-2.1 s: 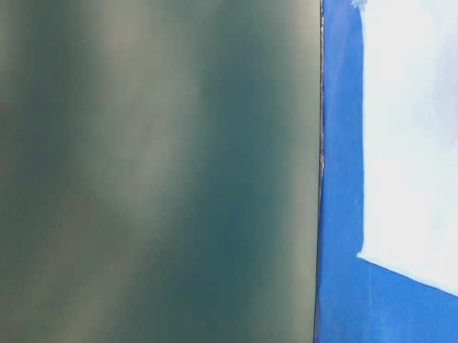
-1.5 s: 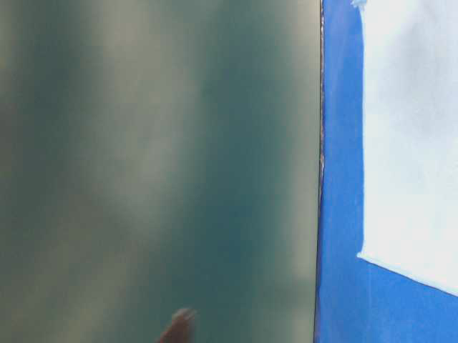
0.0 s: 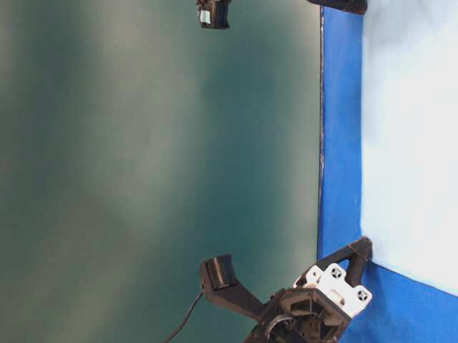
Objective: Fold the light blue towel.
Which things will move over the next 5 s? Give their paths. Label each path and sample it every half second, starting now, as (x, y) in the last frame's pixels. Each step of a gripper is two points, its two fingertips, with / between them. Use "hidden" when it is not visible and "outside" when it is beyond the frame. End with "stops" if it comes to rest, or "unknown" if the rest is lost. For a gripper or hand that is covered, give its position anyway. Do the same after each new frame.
light blue towel: (413, 139) (408, 139) (398, 138) (405, 139) (431, 144) (438, 146) stops
left gripper: (365, 239)/(370, 243) (356, 238)/(360, 242) (339, 243)/(343, 247) (367, 252)/(371, 257) (438, 279)/(439, 284) (457, 289)/(457, 294) (444, 281)/(457, 307) (393, 270)/(432, 292) (405, 263)/(438, 271) (423, 261)/(449, 266) (431, 261)/(435, 267)
right gripper: (363, 11)/(366, 7) (348, 13)/(351, 8) (317, 15)/(320, 10) outside outside outside outside outside outside outside outside

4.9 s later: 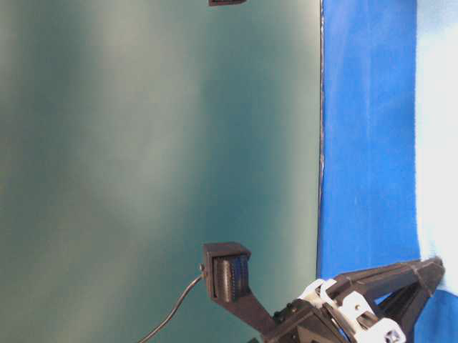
light blue towel: (438, 144) (415, 150) (313, 137) (299, 143) (316, 130) (334, 99) (352, 63) (366, 20) (394, 71) (402, 101) (408, 114)
left gripper: (437, 260)/(442, 266) (384, 269)/(387, 273) (249, 260)/(252, 266) (222, 260)/(226, 266) (224, 207)/(230, 214) (228, 94)/(237, 101) (227, 56)/(238, 64) outside (435, 79)/(444, 84) (451, 123)/(455, 129) (430, 147)/(457, 149)
right gripper: outside outside outside outside (225, 27)/(230, 23) (225, 96)/(228, 93) (225, 104)/(229, 101) outside (289, 137)/(293, 133) (294, 151)/(298, 147) (303, 159)/(308, 155)

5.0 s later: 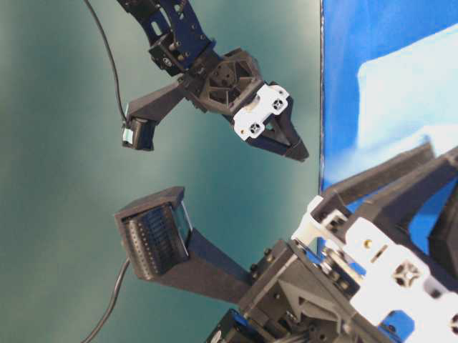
light blue towel: (408, 114) (409, 127) (409, 127) (409, 127) (409, 127) (409, 127) (410, 127) (410, 129) (407, 129) (396, 124) (390, 120)
left gripper: (429, 147)/(457, 149) (386, 186)/(433, 199) (250, 235)/(270, 256) (225, 284)/(244, 299) (247, 272)/(264, 284) (305, 201)/(311, 205) (352, 180)/(358, 185) (358, 187)/(363, 191) (351, 187)/(356, 191) (319, 184)/(324, 187) (308, 185)/(313, 188)
right gripper: (303, 159)/(308, 155) (299, 146)/(304, 141) (254, 82)/(261, 76) (230, 14)/(241, 6) (248, 15)/(256, 9) (308, 55)/(313, 50) (364, 83)/(369, 78) (364, 91)/(368, 87) (356, 93)/(359, 89) (329, 89)/(332, 85) (316, 74)/(320, 70)

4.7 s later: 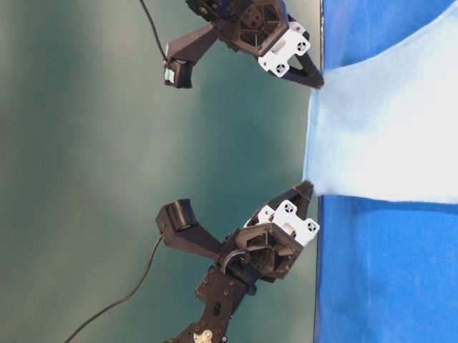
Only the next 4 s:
light blue towel: (391, 123) (389, 118) (387, 113) (410, 108) (423, 107) stops
left gripper: (307, 182)/(311, 186) (309, 186)/(315, 190) (312, 190)/(318, 194) (392, 190)/(400, 195) (446, 202)/(453, 209) (422, 214)/(443, 222) (314, 256)/(338, 275) outside outside
right gripper: (318, 88)/(322, 84) (314, 65)/(318, 61) (310, 43)/(315, 38) (381, 20)/(387, 15) (441, 7)/(445, 3) (413, 18)/(422, 11) (278, 15)/(286, 9) outside outside

